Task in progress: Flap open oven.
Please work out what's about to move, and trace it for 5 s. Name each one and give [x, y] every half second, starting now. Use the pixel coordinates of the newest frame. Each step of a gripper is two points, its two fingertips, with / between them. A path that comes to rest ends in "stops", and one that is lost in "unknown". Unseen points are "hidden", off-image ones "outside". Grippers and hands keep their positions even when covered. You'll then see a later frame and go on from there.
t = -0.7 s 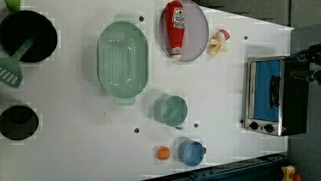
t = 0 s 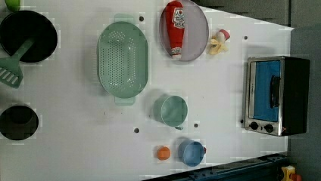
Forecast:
blue oven door with black handle: [266, 90] [266, 90] [266, 90] [266, 90] [266, 90] [266, 90] [265, 90] [264, 90] [257, 90] [247, 90] [240, 90]
robot gripper: outside outside outside outside [293, 95]/[292, 97] [276, 94]/[275, 96] [272, 94]/[271, 96] [267, 93]/[266, 95] [256, 92]/[255, 94] [241, 91]/[240, 93] [231, 90]/[230, 92]

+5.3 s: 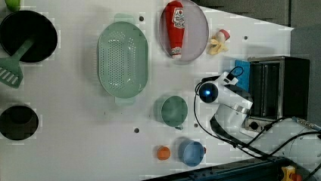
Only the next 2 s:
robot gripper: [229, 89]/[228, 91] [238, 81]/[238, 84] [270, 71]/[271, 75] [299, 76]/[300, 81] [295, 83]/[297, 89]

